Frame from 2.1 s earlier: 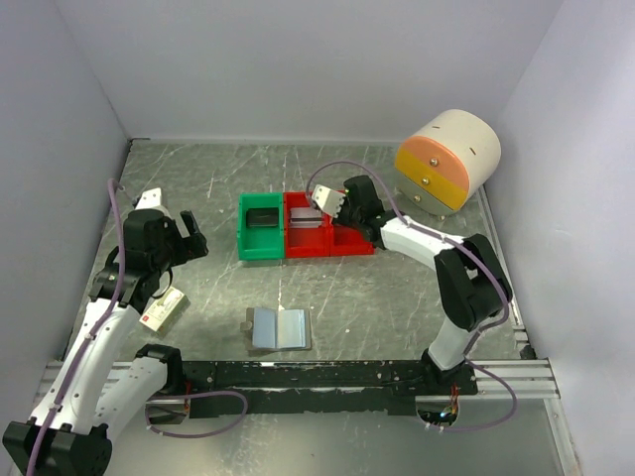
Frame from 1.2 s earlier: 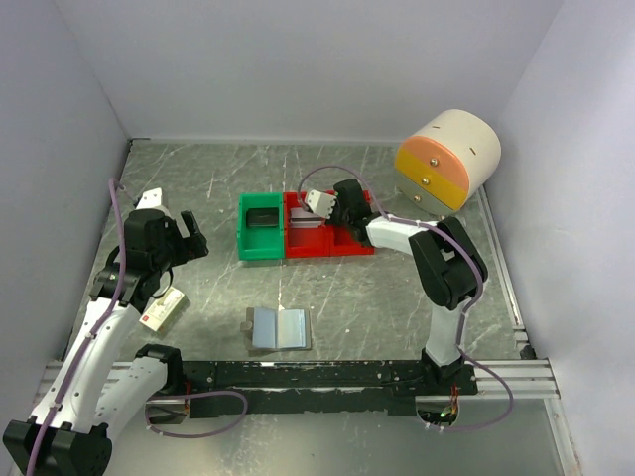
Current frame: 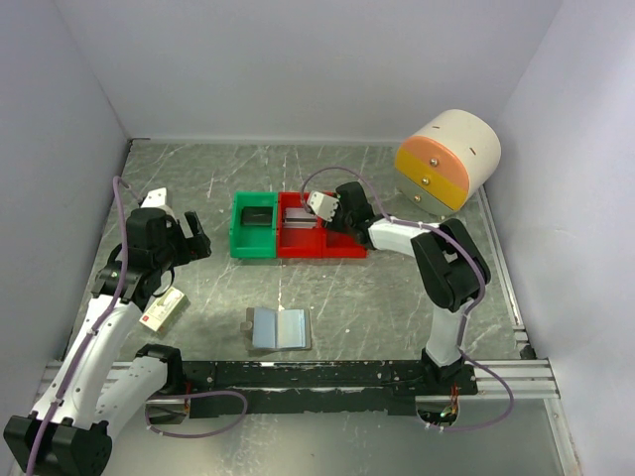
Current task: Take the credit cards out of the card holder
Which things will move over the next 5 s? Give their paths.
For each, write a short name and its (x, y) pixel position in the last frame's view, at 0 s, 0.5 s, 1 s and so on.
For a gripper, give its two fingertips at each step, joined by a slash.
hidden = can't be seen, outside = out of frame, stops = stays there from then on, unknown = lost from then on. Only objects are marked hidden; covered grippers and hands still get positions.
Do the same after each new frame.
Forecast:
robot's left gripper: (174, 248)/(207, 240) (176, 248)/(209, 240) (176, 249)/(210, 241) (176, 249)/(210, 241) (197, 252)/(227, 245) (244, 289)/(268, 285) (245, 313)/(273, 307) (235, 324)/(259, 317) (236, 325)/(255, 320) (240, 327)/(253, 324) (242, 328)/(253, 326)
robot's right gripper: (344, 223)/(349, 210) (340, 224)/(347, 209) (341, 198)/(363, 183) (334, 219)/(366, 216) (287, 272)/(317, 263) (282, 289)/(314, 290) (294, 284)/(323, 289) (281, 309)/(297, 311) (283, 323)/(297, 325) (287, 323)/(298, 325) (287, 319)/(299, 321)

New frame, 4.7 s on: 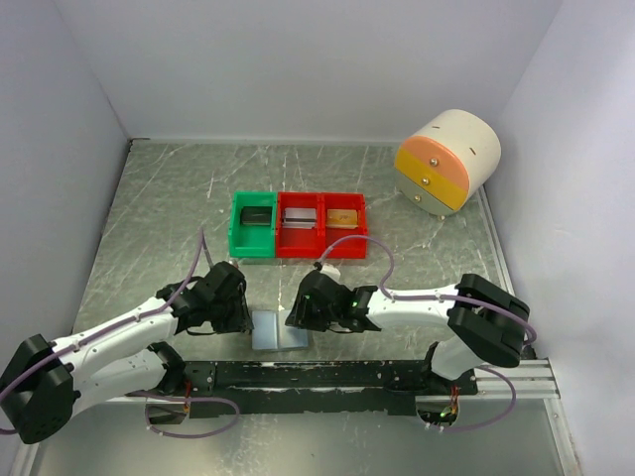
gold credit card with black stripe: hidden hidden hidden hidden hidden hidden (276, 326) (273, 326) (270, 326) (267, 326) (262, 327)
robot's left gripper: (242, 328)/(253, 326) (242, 328)/(253, 325) (243, 328)/(252, 326) (243, 329)/(251, 327) (243, 329)/(251, 327) (243, 328)/(251, 327) (240, 307)/(259, 302) (258, 322)/(263, 320) (258, 332)/(260, 331) (262, 329)/(264, 329) (257, 329)/(259, 328)
robot's right gripper: (287, 322)/(298, 325) (288, 317)/(301, 319) (287, 323)/(297, 325) (284, 323)/(292, 324) (280, 319)/(289, 320) (277, 318)/(287, 319) (278, 319)/(288, 321) (276, 318)/(285, 320) (266, 318)/(275, 320) (265, 323)/(273, 327) (259, 324)/(265, 326)

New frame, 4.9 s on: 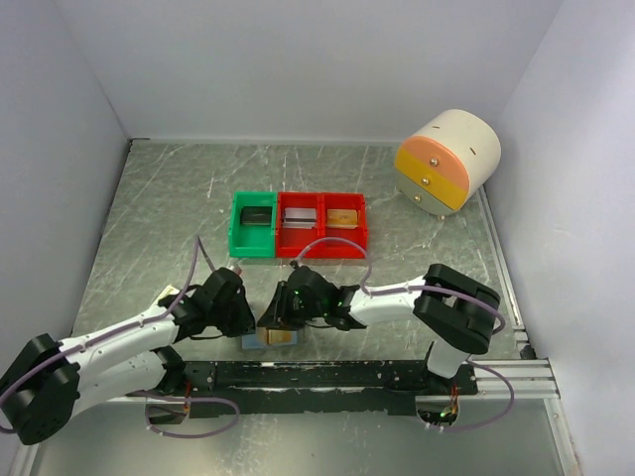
card holder with blue sleeves: (270, 328) (270, 328) (270, 328) (276, 328) (278, 329) (278, 330) (278, 331) (284, 328) stops
gold credit card with black stripe: (262, 327) (259, 327) (259, 327) (265, 327) (267, 328) (267, 330) (267, 331) (273, 327) stops
robot's left gripper: (258, 330)/(260, 329) (236, 300)/(245, 296) (242, 313)/(252, 310) (245, 325)/(254, 323) (249, 325)/(257, 323) (251, 329)/(257, 328) (253, 329)/(257, 328) (255, 327)/(260, 326) (259, 311)/(277, 308) (265, 328)/(270, 327) (263, 329)/(264, 329)
robot's right gripper: (259, 324)/(266, 326) (259, 324)/(266, 325) (263, 326)/(269, 326) (272, 325)/(279, 325) (270, 325)/(277, 326) (272, 328)/(277, 330) (277, 330)/(278, 330) (280, 325)/(280, 325) (288, 323)/(289, 323) stops

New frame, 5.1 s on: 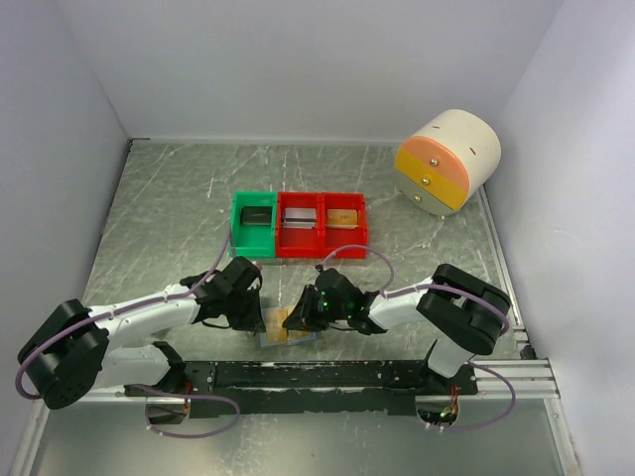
gold credit card with black stripe: (276, 325) (276, 325) (276, 325) (277, 326) (277, 326) (280, 326) (281, 326) (285, 324) (289, 314) (293, 299) (294, 290)
robot's left gripper: (263, 329)/(264, 329) (263, 329)/(264, 329) (263, 329)/(264, 329) (263, 329)/(264, 329) (263, 330)/(264, 330) (263, 329)/(264, 329) (263, 329)/(264, 329) (260, 327)/(261, 327) (250, 314)/(269, 311) (268, 297)/(286, 297) (279, 290)/(287, 293)
robot's right gripper: (284, 324)/(287, 326) (280, 323)/(284, 325) (281, 325)/(282, 326) (286, 325)/(287, 326) (279, 322)/(280, 323) (283, 323)/(285, 324) (278, 321)/(280, 322) (285, 319)/(285, 319) (286, 312)/(287, 312) (293, 292)/(293, 292) (295, 284)/(295, 284)

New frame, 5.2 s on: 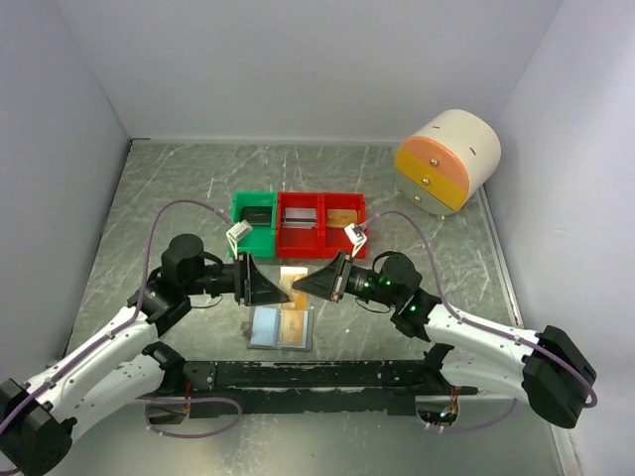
gold credit card with black stripe: (294, 288) (292, 287) (291, 284) (304, 255) (344, 229) hidden hidden hidden hidden hidden hidden
robot's left gripper: (284, 295)/(287, 297) (285, 296)/(285, 296) (284, 292)/(284, 292) (278, 280)/(284, 289) (224, 266)/(253, 268) (203, 257)/(237, 258) (202, 255)/(237, 256) (203, 253)/(238, 255) (194, 250)/(230, 249) (190, 249)/(226, 246) (185, 248)/(222, 244)
robot's right gripper: (294, 284)/(294, 284) (291, 285)/(291, 285) (293, 286)/(293, 285) (296, 272)/(297, 272) (344, 230)/(345, 229) (334, 264)/(335, 263) (377, 232)/(378, 231) (367, 217)/(367, 217) (347, 213)/(347, 212) (343, 213)/(343, 212) (341, 216)/(341, 215)

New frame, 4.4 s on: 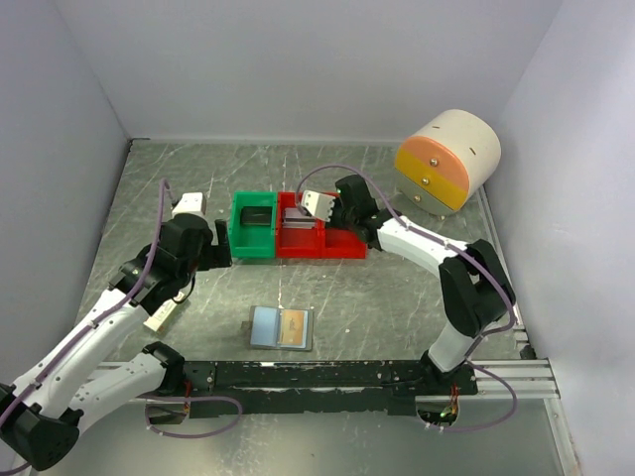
robot's left gripper: (190, 249)/(226, 247) (185, 248)/(222, 245) (185, 248)/(221, 244) (186, 248)/(222, 245) (187, 249)/(223, 246) (189, 249)/(225, 246) (208, 256)/(242, 256) (245, 292)/(270, 291) (256, 308)/(276, 307) (270, 322)/(285, 322) (267, 336)/(273, 335)
robot's right gripper: (343, 213)/(344, 212) (341, 215)/(341, 214) (340, 218)/(340, 217) (339, 223)/(341, 216) (340, 226)/(342, 217) (337, 202)/(350, 188) (325, 255)/(337, 255) (294, 317)/(304, 319) (295, 324)/(302, 326) (292, 323)/(297, 325) (289, 322)/(295, 325)

